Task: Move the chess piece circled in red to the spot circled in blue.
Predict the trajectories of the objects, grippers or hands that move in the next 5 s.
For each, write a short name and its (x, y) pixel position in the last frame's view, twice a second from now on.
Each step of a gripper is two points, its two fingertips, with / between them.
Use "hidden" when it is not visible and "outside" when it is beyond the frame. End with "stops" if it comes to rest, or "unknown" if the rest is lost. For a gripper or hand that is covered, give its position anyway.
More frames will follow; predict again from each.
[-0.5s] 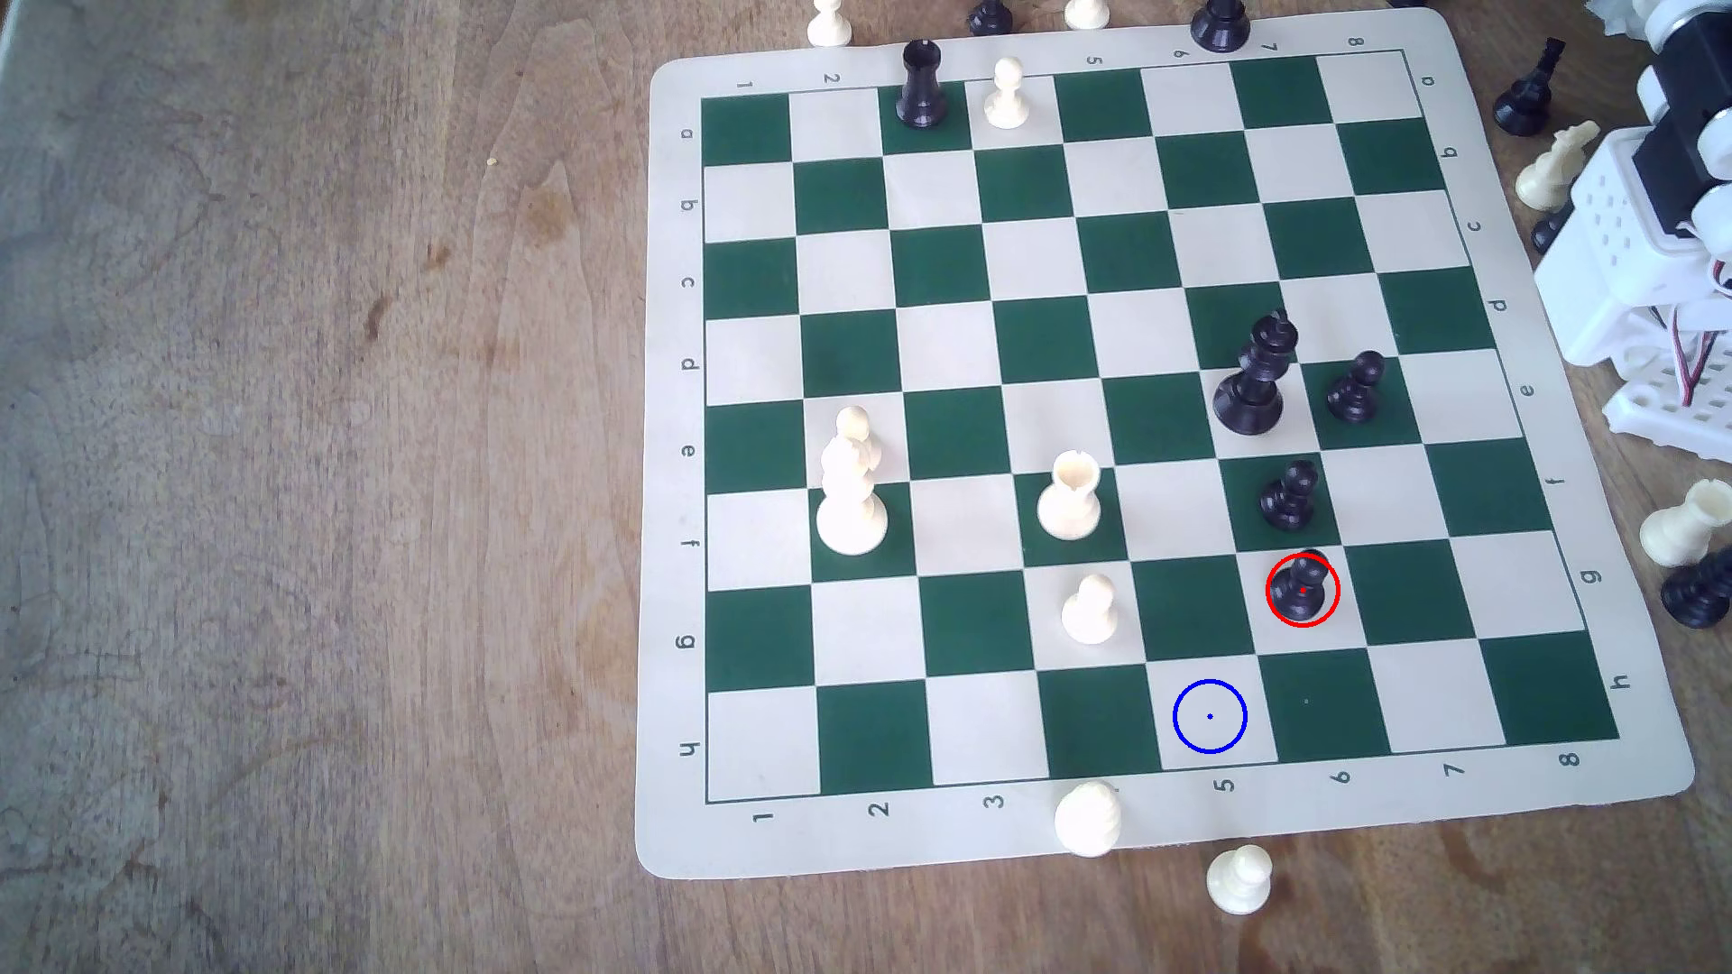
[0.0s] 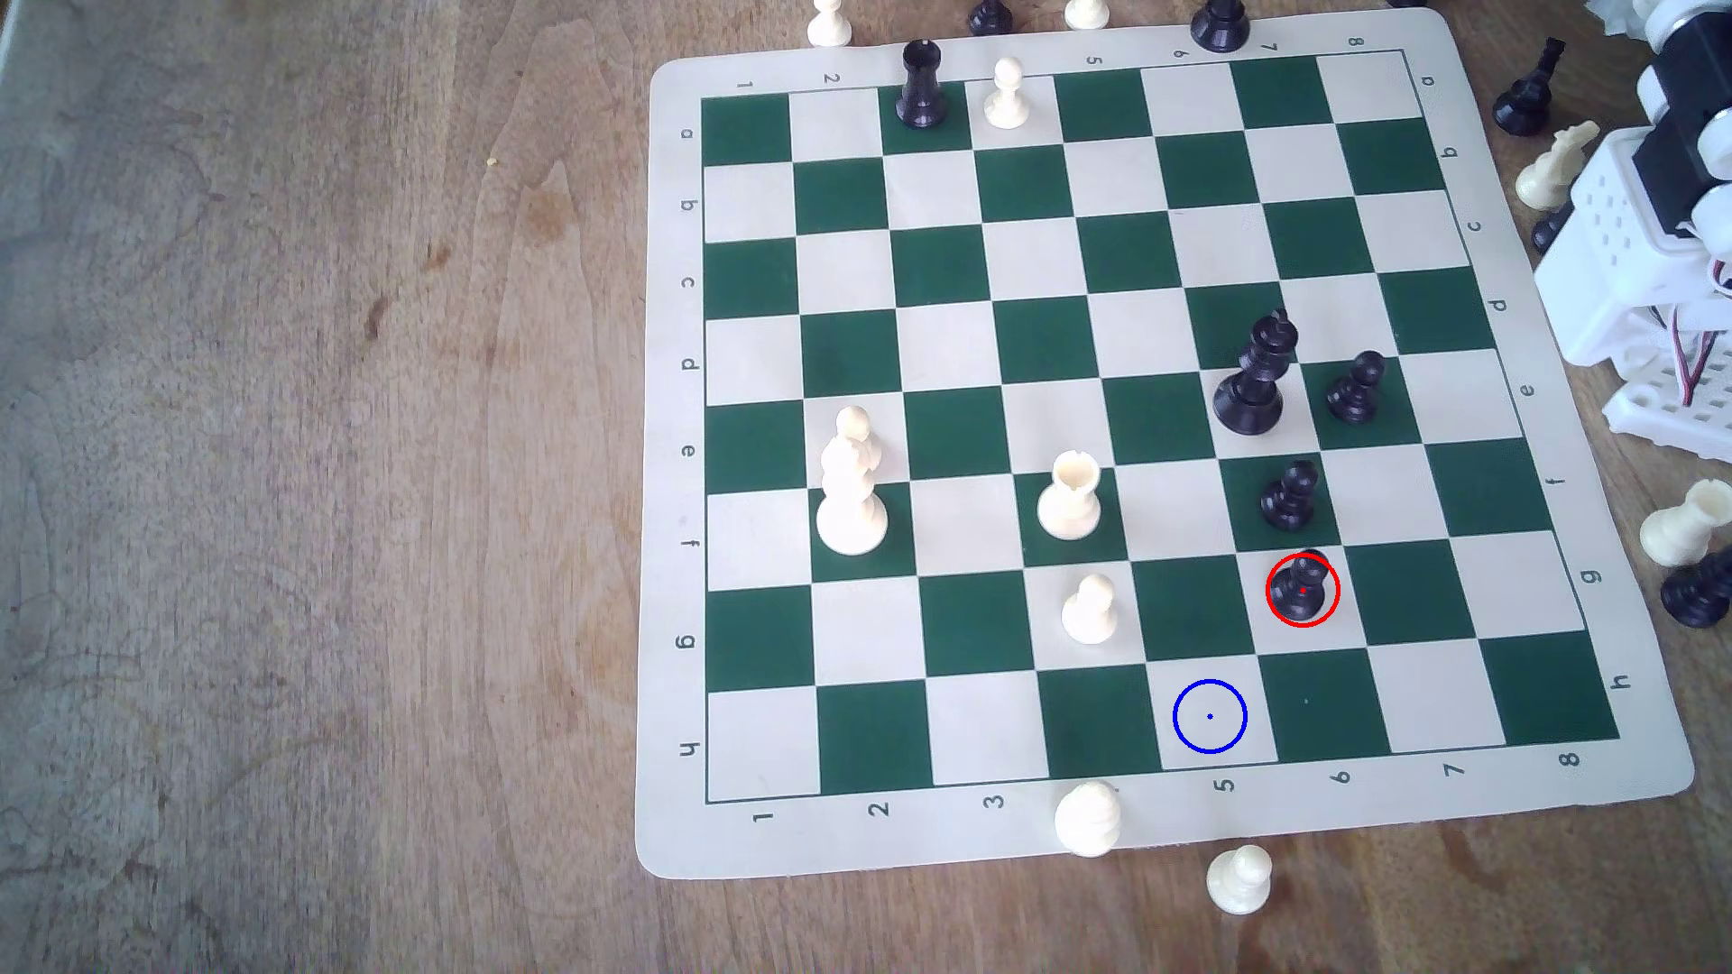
gripper: outside outside outside (1376, 153)/(1376, 153) (1235, 313)/(1235, 313) (1346, 406)/(1333, 389) (1435, 512)/(1409, 486) (1388, 596)/(1361, 568) (1378, 593)/(1355, 569) (1349, 574)/(1321, 543) (1325, 578)/(1296, 544)

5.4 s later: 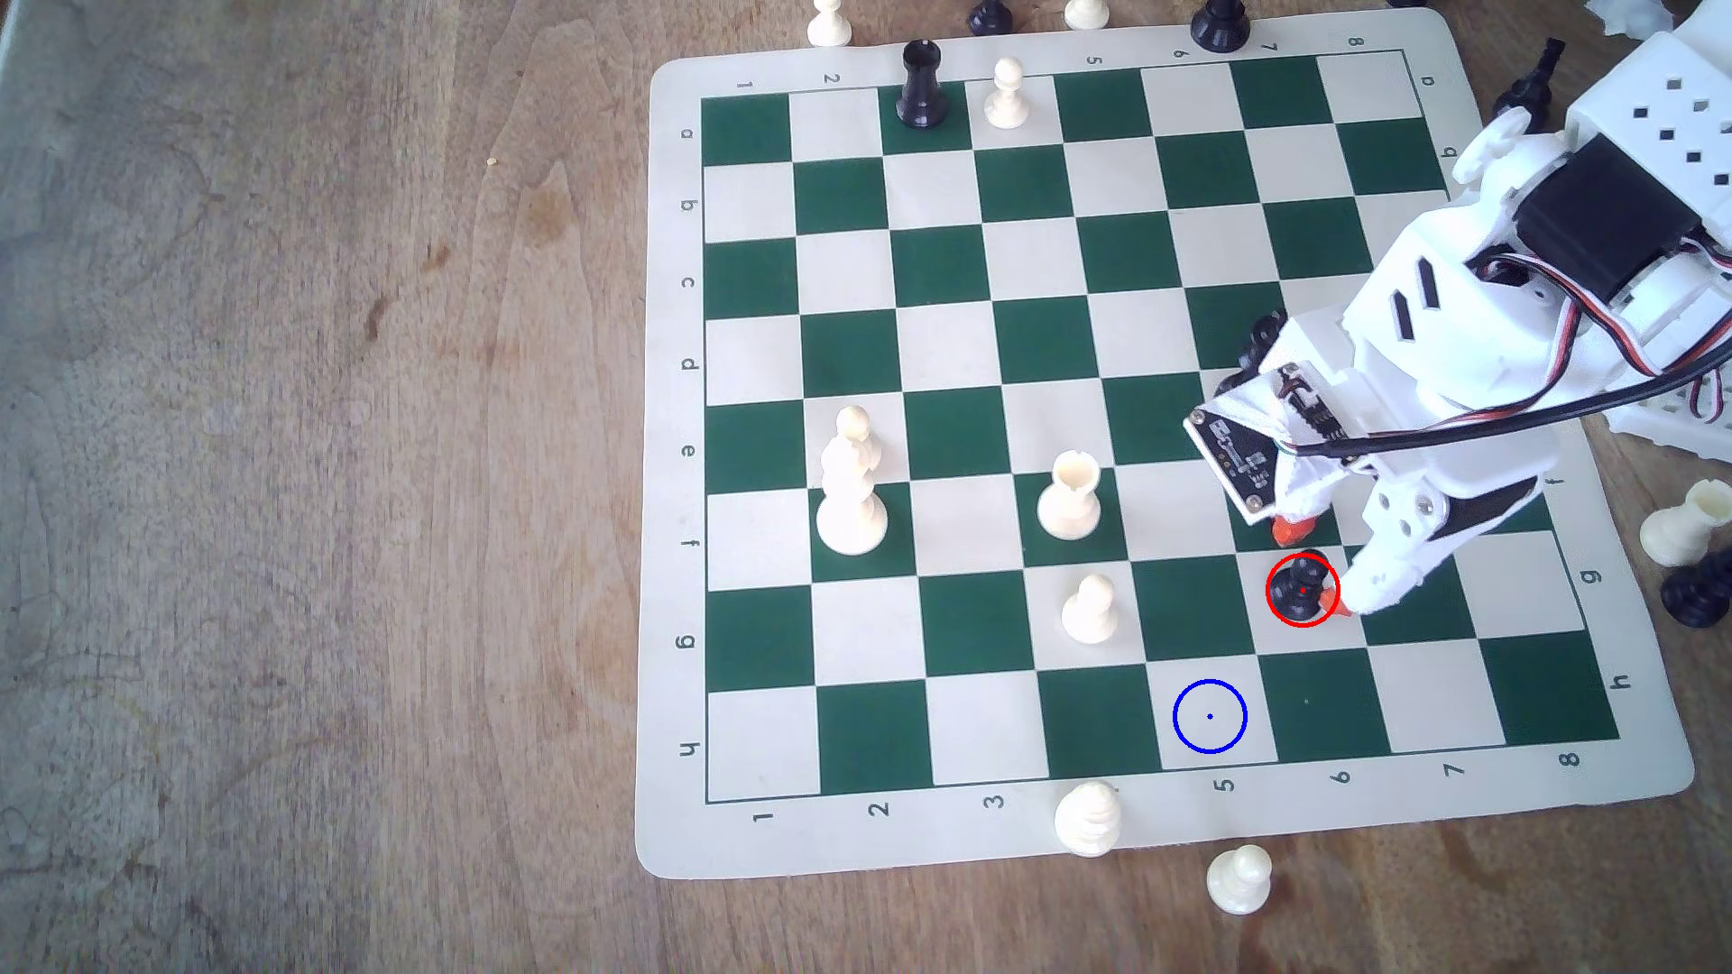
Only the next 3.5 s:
black chess pawn: (1299, 584) (1294, 574) (1296, 563) (1263, 622) (1230, 681) (1204, 712) stops
gripper: (1311, 582)/(1283, 548) (1312, 581)/(1298, 563) (1317, 574)/(1302, 556) (1300, 663)/(1284, 644) (1253, 723)/(1238, 706) (1232, 721)/(1218, 704) (1235, 721)/(1221, 704) (1265, 685)/(1240, 656)

